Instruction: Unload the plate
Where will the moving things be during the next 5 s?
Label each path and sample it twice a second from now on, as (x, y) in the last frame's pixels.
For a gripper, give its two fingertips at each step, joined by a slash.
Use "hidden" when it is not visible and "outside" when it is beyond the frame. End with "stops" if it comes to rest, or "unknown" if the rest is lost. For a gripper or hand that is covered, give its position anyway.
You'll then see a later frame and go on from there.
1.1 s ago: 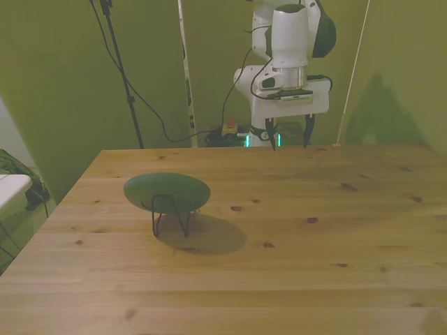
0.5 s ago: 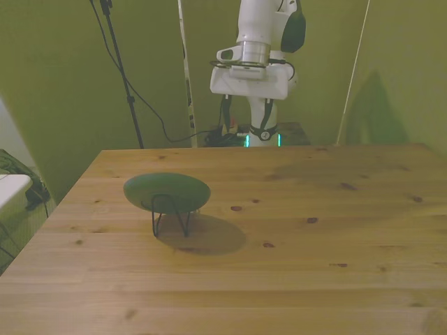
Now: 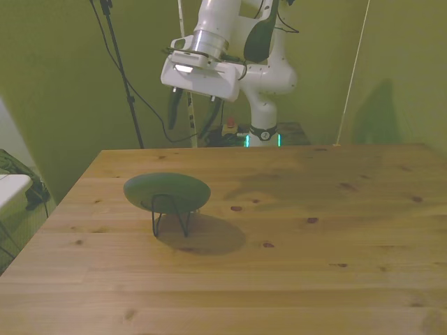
green plate: (167, 193) (167, 193) (167, 193) (167, 193) (167, 193) (167, 193) (167, 193) (166, 192) (154, 189) (139, 182) (152, 174)
black wire plate stand: (170, 214) (170, 214) (170, 214) (170, 214) (170, 214) (170, 214) (170, 214) (168, 213) (160, 212) (152, 211) (154, 212)
gripper: (175, 127)/(202, 136) (151, 127)/(178, 136) (151, 129)/(179, 136) (151, 153)/(181, 159) (156, 164)/(182, 171) (156, 173)/(183, 182) (158, 171)/(184, 179) (159, 174)/(175, 179) (160, 177)/(166, 179) (161, 176)/(161, 176) (167, 154)/(167, 154)

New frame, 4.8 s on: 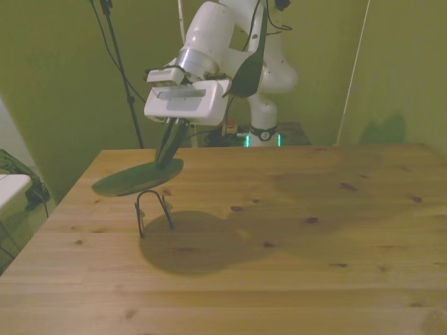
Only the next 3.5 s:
green plate: (138, 177) (173, 170) (200, 173) (201, 211) (201, 250) (202, 269) stops
gripper: (160, 167)/(160, 167) (189, 132)/(189, 132) (248, 165)/(248, 165) (252, 261)/(252, 261) (232, 280)/(232, 280) (232, 279)/(232, 279) (226, 262)/(233, 266) (282, 167)/(316, 170)

